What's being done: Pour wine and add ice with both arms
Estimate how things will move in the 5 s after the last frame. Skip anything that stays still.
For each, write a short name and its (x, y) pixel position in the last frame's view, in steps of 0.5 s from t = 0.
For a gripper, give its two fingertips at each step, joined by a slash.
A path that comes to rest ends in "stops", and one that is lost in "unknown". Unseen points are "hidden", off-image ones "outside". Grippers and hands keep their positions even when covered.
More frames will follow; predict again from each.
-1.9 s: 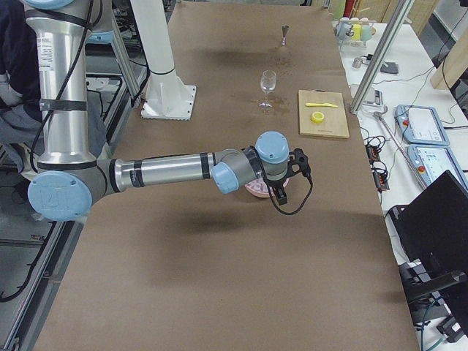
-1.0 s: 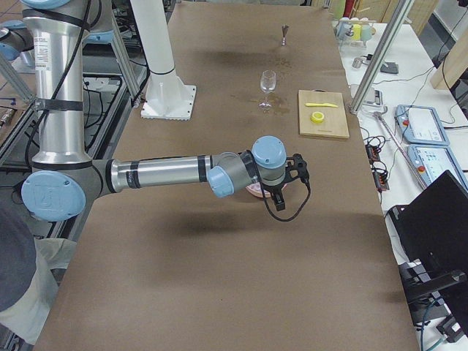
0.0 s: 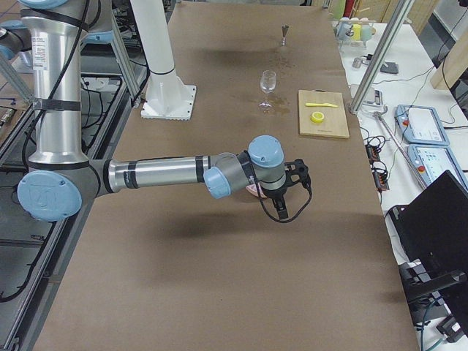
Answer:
robot's left gripper: outside/(270, 1) outside/(271, 3) outside/(275, 5) (279, 3)/(275, 8) (279, 8)/(274, 13) (277, 18)/(272, 24) (278, 27)/(275, 33) (281, 33)/(279, 40) (282, 36)/(281, 43) (284, 38)/(283, 44) (286, 35)/(285, 41)
robot's right gripper: (275, 193)/(283, 215) (275, 198)/(282, 221) (272, 199)/(279, 222) (271, 195)/(277, 219) (270, 196)/(278, 219) (269, 197)/(277, 220) (265, 195)/(273, 218) (265, 193)/(271, 216) (266, 190)/(272, 214) stops

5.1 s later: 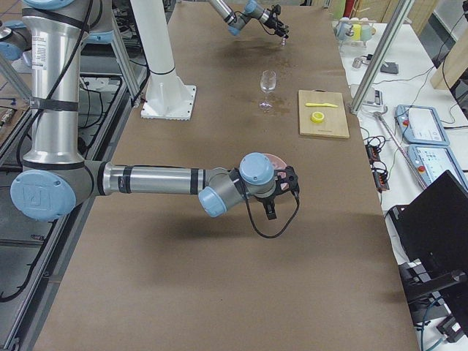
steel jigger: (284, 35) (286, 34) (288, 33) (284, 37) (280, 41) (276, 46) (272, 50) (271, 54) stops
robot's left gripper: (286, 34)/(286, 40) (288, 36)/(288, 39) (292, 35)/(292, 37) (297, 27)/(297, 29) (291, 38)/(289, 41) (279, 51)/(277, 56) (276, 55)/(273, 60) stops

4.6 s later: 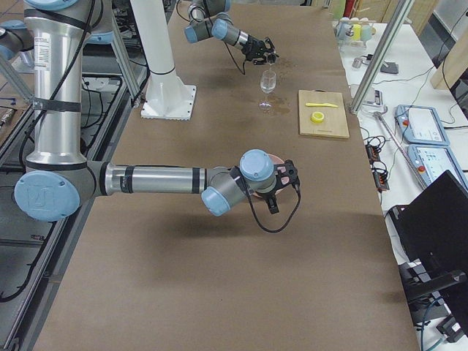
steel jigger: (271, 57) (271, 56) (270, 55) (279, 44) (288, 32) (291, 31) (293, 32) (294, 33) (292, 35) (289, 36) (288, 37)
robot's left gripper: (277, 59)/(274, 64) (277, 57)/(273, 62) (276, 56)/(273, 59) (279, 51)/(276, 56) (292, 37)/(290, 42) (296, 39)/(295, 42) (300, 34)/(301, 37) (297, 36)/(297, 38) (293, 38)/(293, 41) (291, 35)/(291, 42) (288, 18)/(287, 23)

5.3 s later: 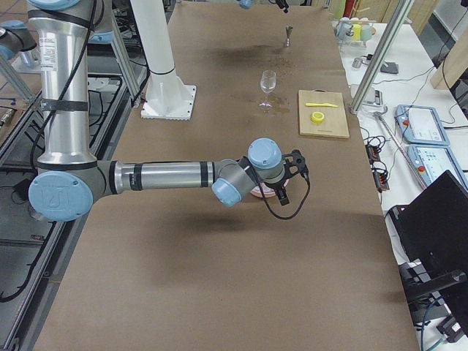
clear ice cube: hidden hidden (265, 183) (265, 183) (265, 183) (265, 183) (265, 183) (266, 182) (270, 167) (275, 151) (274, 130)
robot's left gripper: (286, 11)/(285, 15) (279, 3)/(278, 7) (272, 3)/(269, 8) stops
robot's right gripper: (275, 178)/(284, 199) (280, 173)/(288, 194) (270, 164)/(273, 184) (255, 163)/(259, 179) (253, 166)/(259, 180) (256, 170)/(262, 182) (258, 170)/(264, 181) (259, 171)/(264, 182) (260, 174)/(263, 179) (267, 163)/(269, 167) (270, 113)/(271, 117)

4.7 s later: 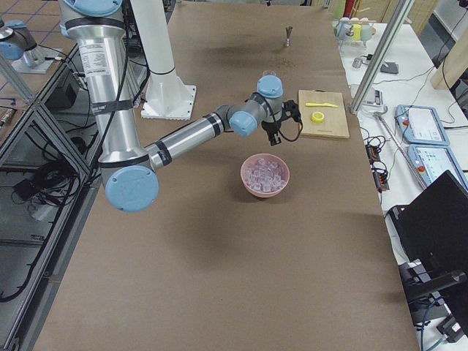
clear ice cube: (276, 145) (272, 119) (267, 94) (264, 73) (265, 71) (267, 70) (268, 74) hidden hidden hidden (268, 86)
robot's right gripper: (271, 143)/(273, 147) (267, 96)/(268, 100) (264, 78)/(264, 82) (263, 71)/(264, 74) (263, 68)/(264, 72) (267, 66)/(267, 69) (267, 67)/(267, 74) (268, 72)/(269, 86) (270, 100)/(273, 116) (270, 149)/(278, 168) (265, 189)/(277, 211)

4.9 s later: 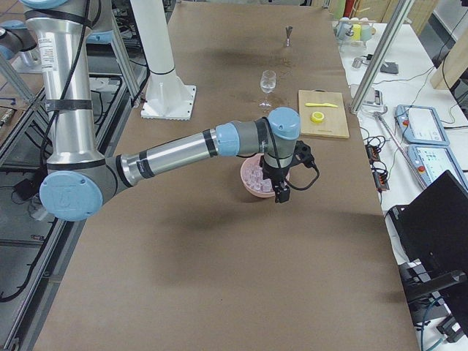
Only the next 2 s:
robot's right gripper: (266, 181)/(278, 202) (264, 197)/(276, 219) stops

